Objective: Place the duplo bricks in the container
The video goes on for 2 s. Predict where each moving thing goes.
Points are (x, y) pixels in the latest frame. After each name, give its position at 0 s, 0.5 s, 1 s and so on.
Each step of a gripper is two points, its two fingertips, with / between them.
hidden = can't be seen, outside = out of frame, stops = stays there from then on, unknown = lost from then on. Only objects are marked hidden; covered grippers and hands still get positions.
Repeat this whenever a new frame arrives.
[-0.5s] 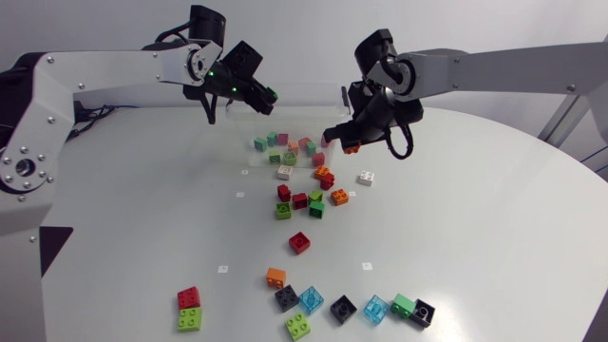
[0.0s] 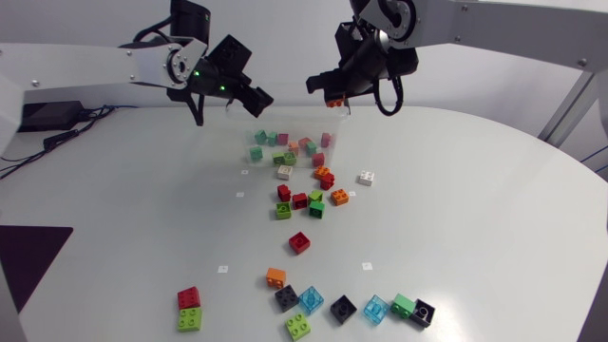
orange duplo brick: (334, 100) (317, 93) (301, 153) (281, 146) (281, 146)
robot's left gripper: (253, 86)/(275, 106) (236, 83)/(262, 109) (247, 124)/(268, 153) (267, 171)/(276, 203) (275, 202)/(278, 233)
robot's right gripper: (326, 104)/(339, 102) (308, 93)/(320, 91) (296, 106)/(324, 101) (333, 74)/(370, 70) (374, 126)/(408, 121)

